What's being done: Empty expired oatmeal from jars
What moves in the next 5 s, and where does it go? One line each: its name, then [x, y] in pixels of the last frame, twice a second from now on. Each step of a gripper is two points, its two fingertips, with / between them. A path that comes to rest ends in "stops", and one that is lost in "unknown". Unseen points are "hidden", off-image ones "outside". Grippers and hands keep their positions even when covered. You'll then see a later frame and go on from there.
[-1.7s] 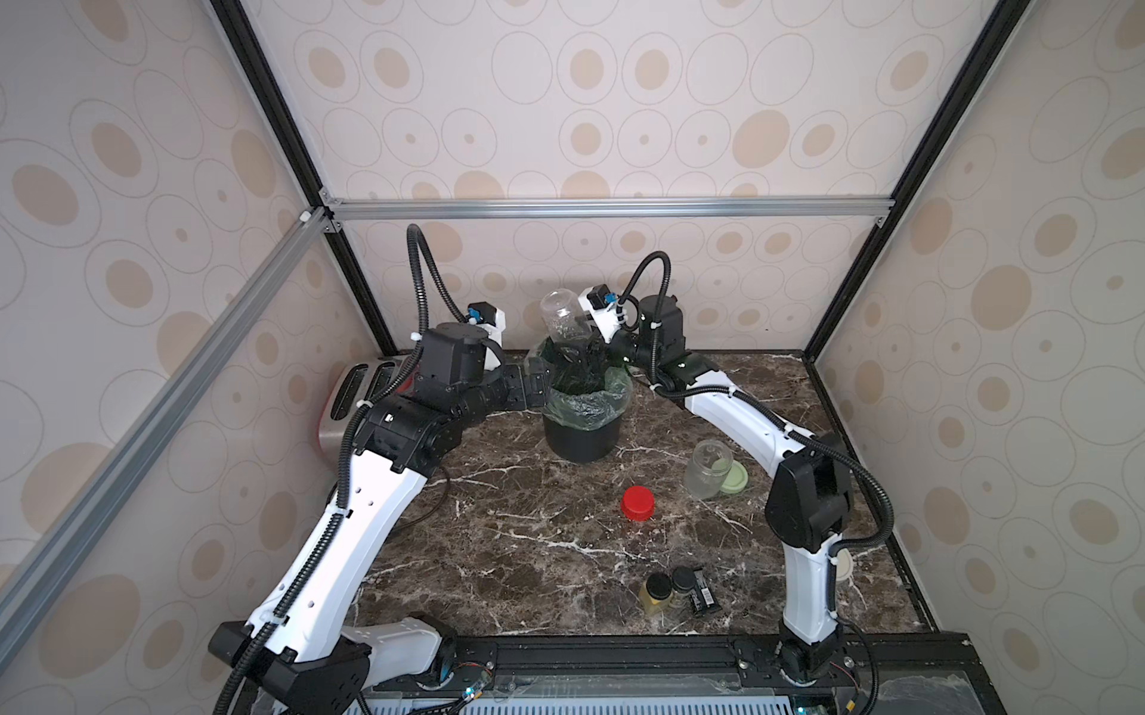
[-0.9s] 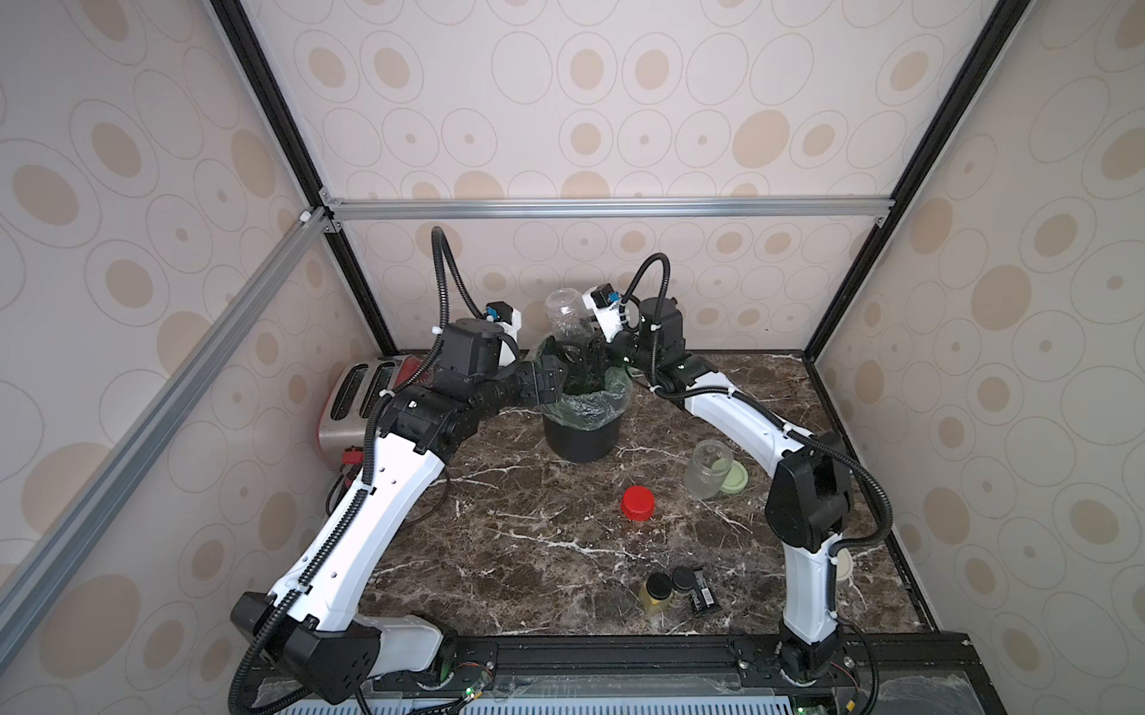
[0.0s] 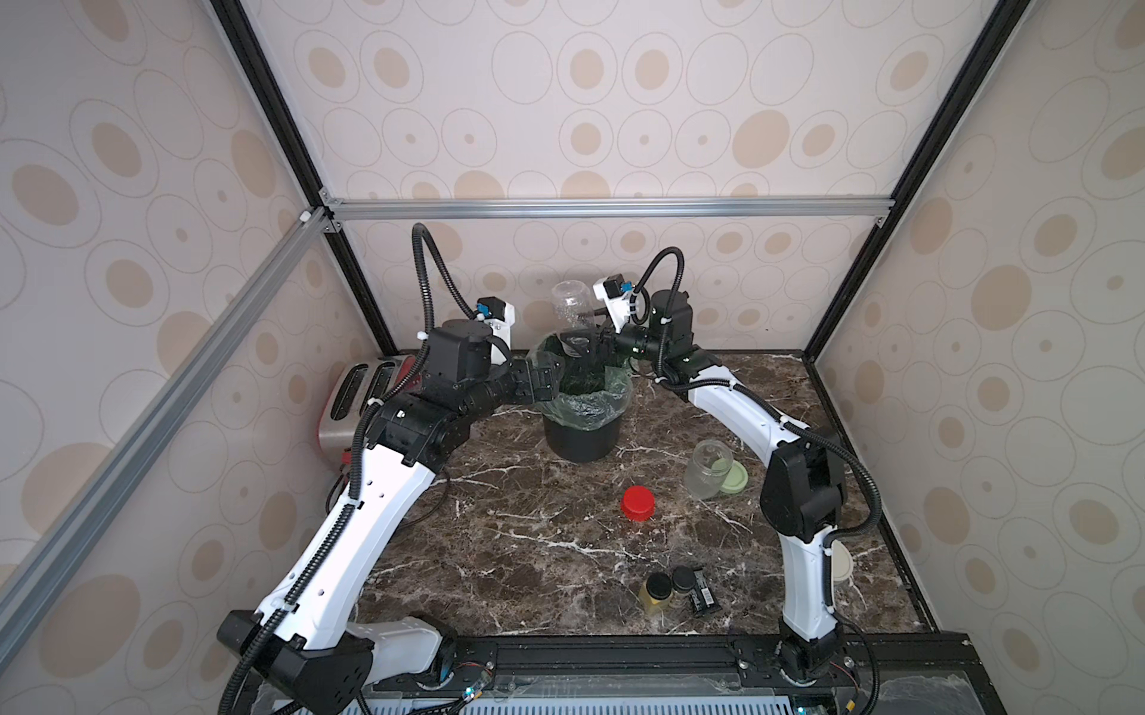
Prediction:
clear plastic jar: [576, 309] [575, 318] [574, 326] [572, 334] [571, 340] [570, 343] [568, 343] [573, 341] [589, 334] [591, 319] [592, 311]
robot's left gripper: [511, 364]/[563, 363] [510, 362]/[561, 361] [514, 362]/[565, 362] [519, 353]/[570, 354] [547, 338]/[594, 339] [547, 342]/[590, 342] [547, 344]/[584, 343] [544, 336]/[573, 321] [560, 338]/[573, 313] [575, 329]/[576, 302] [576, 321]/[575, 295]
robot's right gripper: [563, 336]/[577, 318] [564, 345]/[575, 319] [564, 361]/[571, 331] [569, 361]/[574, 329] [563, 370]/[567, 336] [562, 372]/[566, 339] [561, 376]/[565, 342] [579, 346]/[598, 330] [623, 337]/[627, 349] [609, 320]/[608, 336] [600, 308]/[598, 320]

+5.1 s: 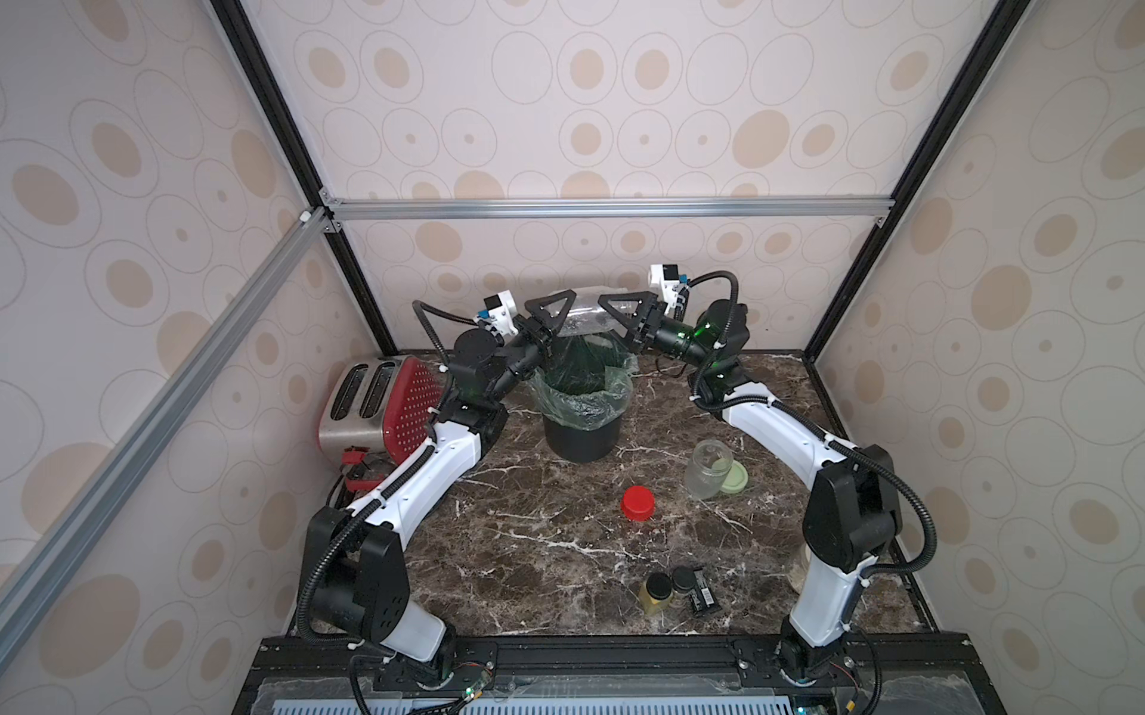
clear plastic jar: [592, 311] [589, 318] [657, 377] [660, 418] stops
robot's left gripper: [577, 321]/[575, 295] [566, 340]/[572, 307] [530, 396]/[567, 378] [529, 408]/[571, 397] stops
robot's right gripper: [598, 306]/[596, 319] [598, 313]/[598, 323] [654, 372]/[676, 370] [647, 436]/[674, 424] [654, 410]/[682, 401] [652, 408]/[679, 400] [650, 415]/[676, 407] [645, 417]/[680, 406] [674, 393]/[715, 387] [691, 469]/[737, 463] [699, 463]/[737, 461]

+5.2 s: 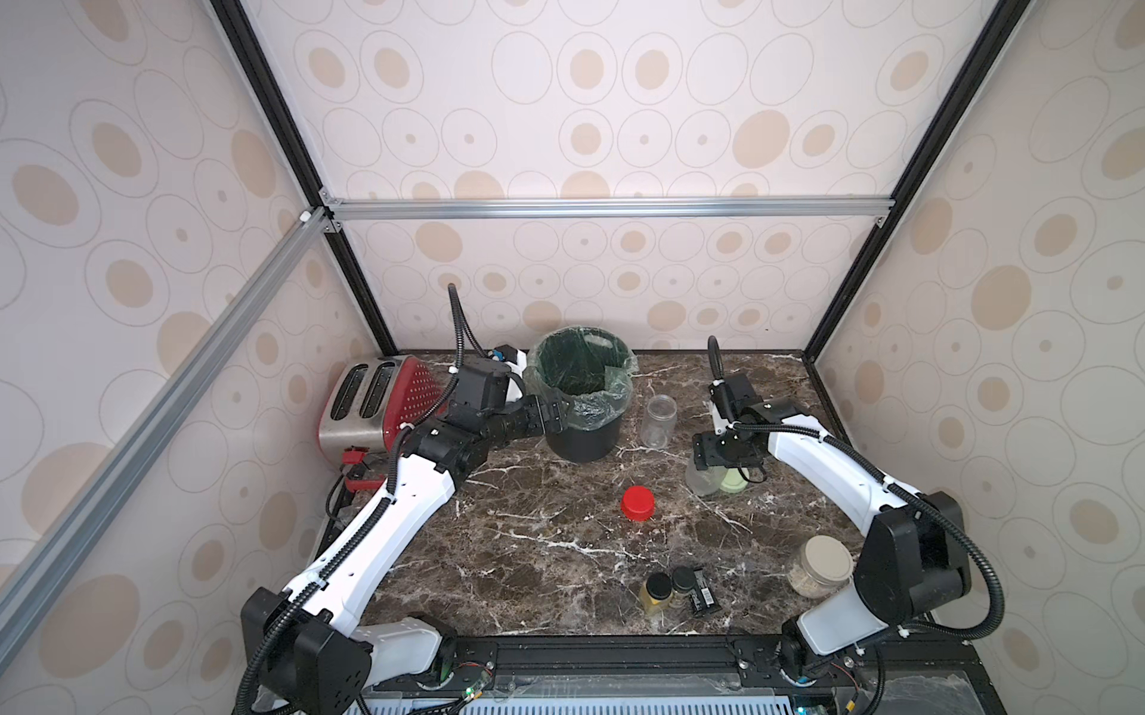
clear glass jar: [709, 467] [705, 470] [705, 470] [705, 430] stops
robot's right gripper: [697, 458]/[732, 457] [688, 462]/[731, 461] [690, 462]/[725, 462] [694, 419]/[728, 421] [691, 418]/[732, 420] [766, 439]/[822, 451] [805, 532]/[857, 569] [802, 532]/[845, 568] [804, 526]/[840, 555] [808, 532]/[855, 571] [796, 538]/[835, 570]

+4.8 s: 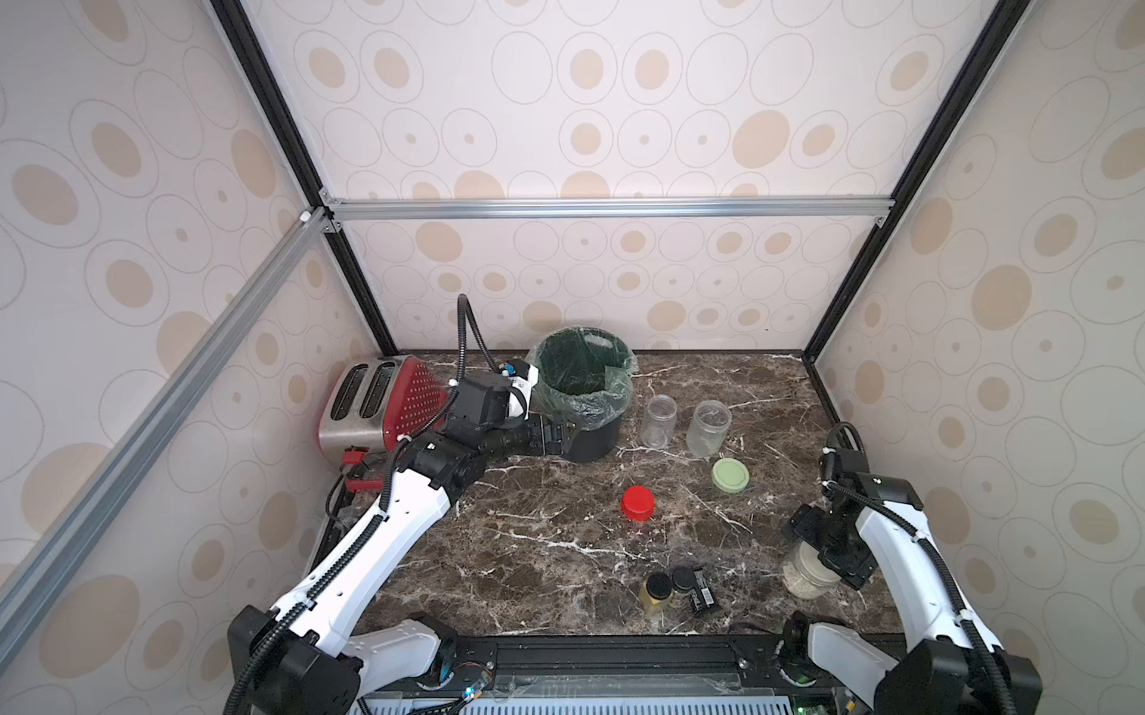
oatmeal jar with beige lid: [812, 565] [779, 543] [716, 507] [708, 502] [699, 482] [677, 468] [645, 465] [629, 466] [619, 466] stops
robot's left gripper: [536, 425]/[580, 426] [536, 425]/[580, 425] [535, 428]/[579, 429] [536, 430]/[579, 431] [545, 432]/[591, 441] [590, 453]/[629, 491] [610, 450]/[643, 496] [610, 444]/[641, 493] [608, 445]/[635, 488] stops
robot's right gripper: [797, 540]/[841, 577] [758, 525]/[800, 543] [691, 497]/[730, 496] [683, 507]/[727, 503] [684, 503]/[723, 497] [655, 466]/[687, 461] [628, 455]/[652, 453] [610, 458]/[632, 457] [606, 460]/[628, 459] [609, 443]/[638, 441] [612, 440]/[633, 442]

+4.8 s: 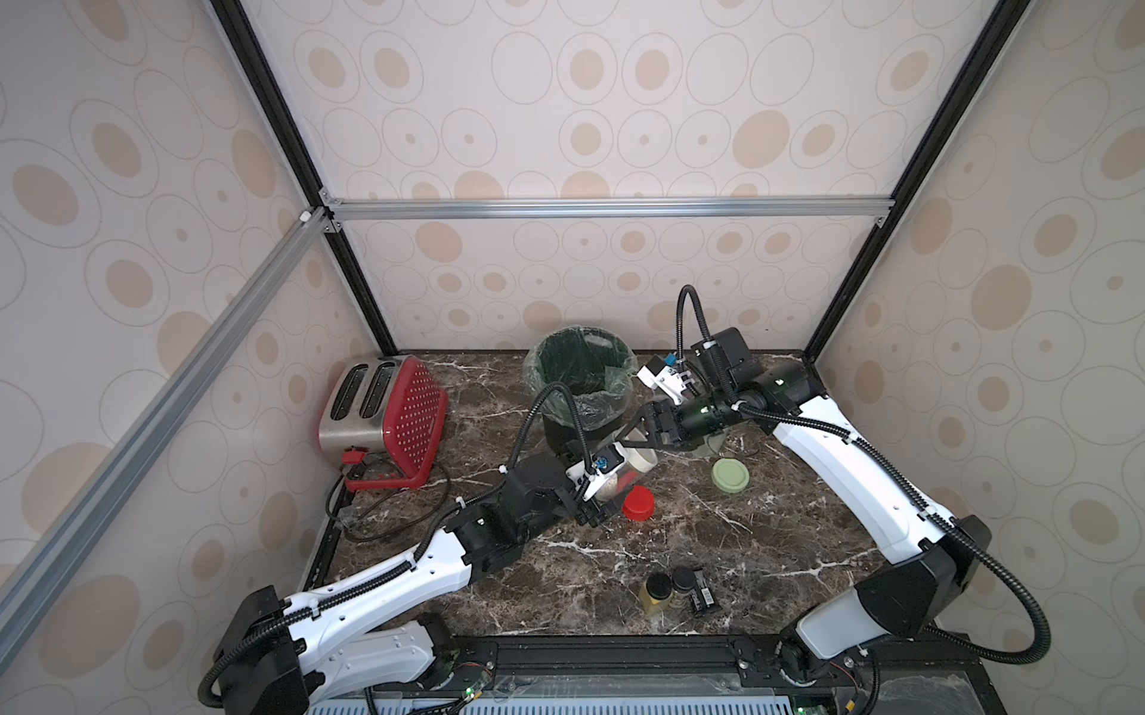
robot's right gripper: [612, 442]/[635, 443] [612, 444]/[626, 433] [613, 428]/[627, 400] [610, 417]/[638, 418] [599, 427]/[627, 431] [597, 431]/[620, 433] [602, 443]/[607, 416] [598, 436]/[599, 399] [598, 417]/[625, 410] [599, 430]/[627, 427] [601, 433]/[618, 422]

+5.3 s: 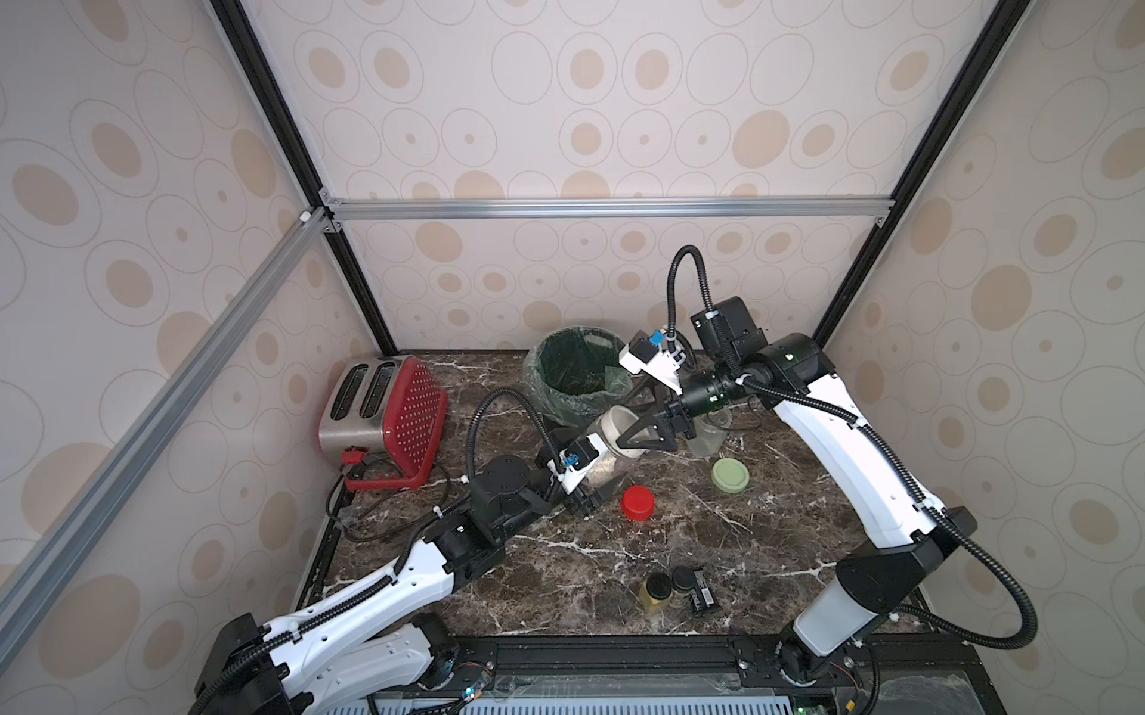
robot's right gripper: [610, 443]/[611, 412] [612, 456]/[603, 406] [603, 400]/[624, 376] [614, 421]/[643, 411] [611, 436]/[642, 427] [611, 438]/[634, 429] [613, 448]/[620, 406] [610, 390]/[640, 361] [609, 408]/[644, 397] [603, 417]/[636, 409] [602, 425]/[628, 418]

